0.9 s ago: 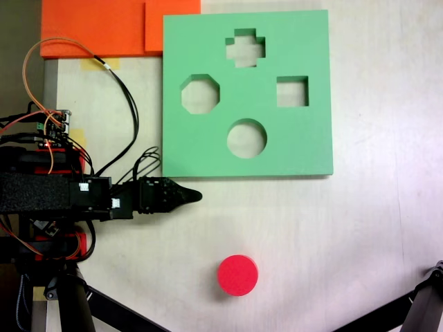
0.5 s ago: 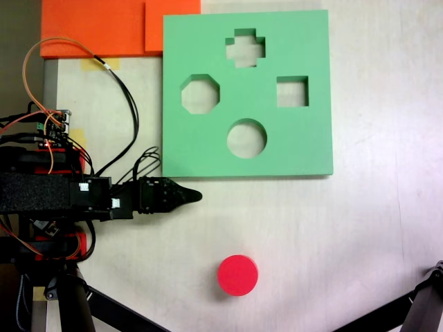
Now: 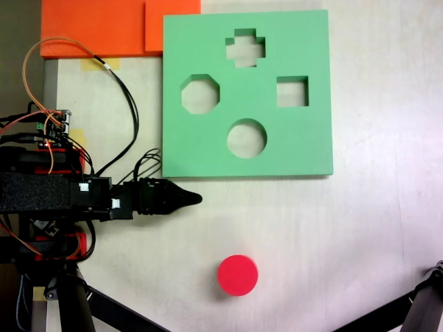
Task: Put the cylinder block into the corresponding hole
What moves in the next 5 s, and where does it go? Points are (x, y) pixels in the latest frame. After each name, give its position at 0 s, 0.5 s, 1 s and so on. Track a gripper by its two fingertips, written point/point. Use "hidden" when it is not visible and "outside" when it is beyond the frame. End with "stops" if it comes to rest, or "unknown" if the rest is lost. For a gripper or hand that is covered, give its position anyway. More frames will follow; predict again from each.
red cylinder block: (237, 275) (237, 275) (237, 275) (237, 275) (237, 275) (238, 273) (239, 269) (239, 245) (237, 194) (239, 146) (245, 139)
black robot gripper: (201, 199)/(201, 199) (206, 194)/(199, 230) (206, 196)/(174, 261) (217, 214)/(181, 274) (245, 237)/(210, 291) (261, 250)/(228, 299) (258, 249)/(231, 293) (253, 225)/(236, 271) (247, 169)/(243, 223) (242, 122)/(252, 173) (243, 116)/(256, 165)

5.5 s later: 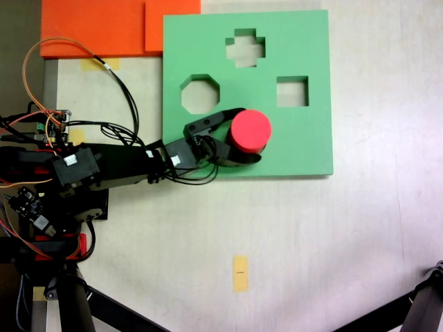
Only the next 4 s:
black robot gripper: (245, 110)/(261, 158) (248, 108)/(263, 155) (244, 109)/(260, 156) (239, 113)/(254, 162) (234, 118)/(246, 174) (220, 147)/(224, 197) (215, 189)/(210, 225) (210, 200)/(206, 210) (203, 195)/(202, 195)

